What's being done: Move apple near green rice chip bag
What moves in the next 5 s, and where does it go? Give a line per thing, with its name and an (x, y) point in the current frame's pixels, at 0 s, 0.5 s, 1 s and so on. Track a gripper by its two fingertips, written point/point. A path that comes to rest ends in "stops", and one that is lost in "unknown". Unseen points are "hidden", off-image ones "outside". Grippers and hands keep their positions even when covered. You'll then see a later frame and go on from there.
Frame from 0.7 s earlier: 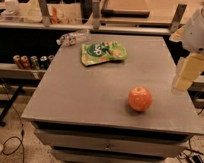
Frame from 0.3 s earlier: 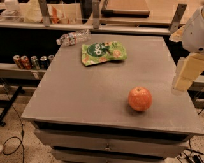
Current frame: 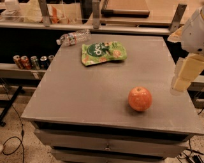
red apple: (140, 99) (140, 99) (140, 99) (140, 99) (140, 99) (140, 99) (140, 99) (140, 99) (140, 98) (141, 97) (143, 92)
robot gripper: (175, 93)/(168, 39) (167, 97)/(160, 47) (161, 102)/(152, 55) (155, 107)/(143, 62) (150, 113)/(138, 68) (148, 116)/(136, 71) (145, 116)/(135, 74) (141, 112)/(134, 81) (139, 108)/(133, 85) (140, 106)/(133, 84) (142, 102)/(135, 80)

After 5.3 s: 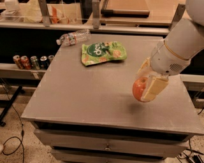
red apple: (145, 89) (139, 80) (132, 71) (126, 64) (121, 61) (116, 58) (112, 57) (110, 59) (108, 60) stops
green rice chip bag: (104, 53) (104, 53) (104, 53) (104, 53) (104, 53) (104, 53) (104, 53) (103, 52) (102, 51) (102, 50) (102, 49)
robot gripper: (144, 100)/(136, 77) (138, 90)/(130, 69) (132, 80)/(124, 61) (126, 72)/(119, 54) (121, 69)/(114, 52) (116, 65)/(110, 50) (111, 64)/(106, 49) (110, 66)/(104, 51) (108, 67)/(103, 52) (110, 70)/(102, 46) (112, 73)/(102, 40)

